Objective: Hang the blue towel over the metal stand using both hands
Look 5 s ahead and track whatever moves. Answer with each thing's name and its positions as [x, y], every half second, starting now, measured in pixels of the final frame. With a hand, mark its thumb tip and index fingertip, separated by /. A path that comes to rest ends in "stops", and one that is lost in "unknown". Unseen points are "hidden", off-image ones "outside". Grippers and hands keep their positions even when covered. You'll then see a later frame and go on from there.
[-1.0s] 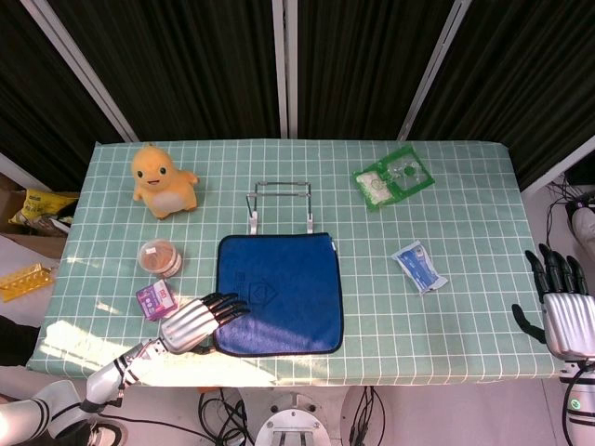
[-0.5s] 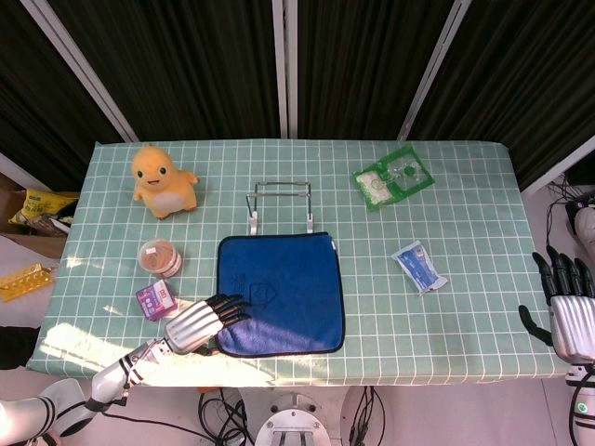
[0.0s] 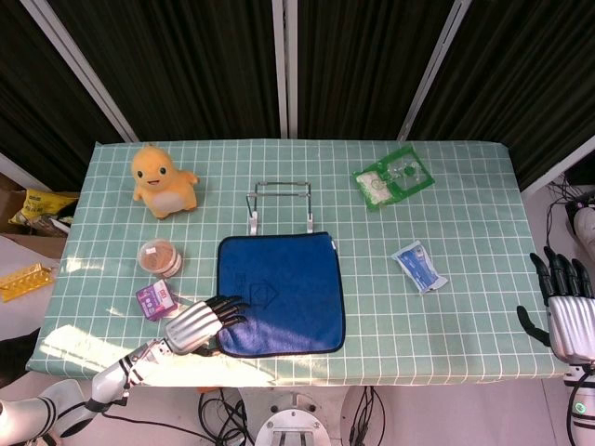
blue towel: [281, 294] [282, 293] [282, 293] [284, 289] [287, 282] [288, 278] [288, 276] [287, 273] [283, 261] [277, 234] [274, 202]
left robot hand: [220, 350]/[247, 320] [231, 340]/[251, 319] [230, 339]/[242, 325] [236, 321]/[242, 312] [242, 294]/[247, 285] [245, 276]/[249, 268] [247, 267]/[250, 260] [244, 265]/[246, 258] [230, 253]/[234, 242] [211, 218]/[216, 204] [200, 177]/[206, 165]
right robot hand: [520, 307]/[531, 254] [522, 307]/[534, 254] [520, 307]/[531, 254] [488, 318]/[490, 266] [420, 338]/[407, 288] [367, 345]/[354, 296] [345, 341]/[337, 300] [342, 329]/[337, 306] [345, 296]/[345, 283] [345, 243]/[343, 229] [337, 186]/[334, 170]

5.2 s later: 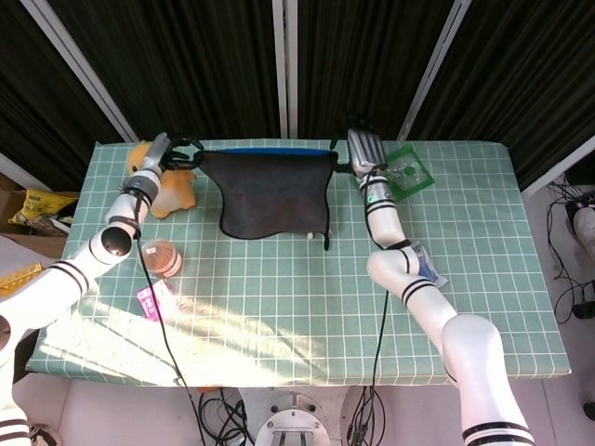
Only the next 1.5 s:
blue towel: [272, 191] [271, 211] stops
yellow plush toy: [161, 181] [134, 173] [128, 167] [131, 168]
left robot hand: [197, 164]/[203, 152] [214, 152]/[186, 123] [203, 189]/[186, 151] [154, 260]/[140, 200]
right robot hand: [334, 167]/[331, 151] [321, 173]/[334, 117] [366, 211]/[374, 153] [442, 279]/[450, 224]

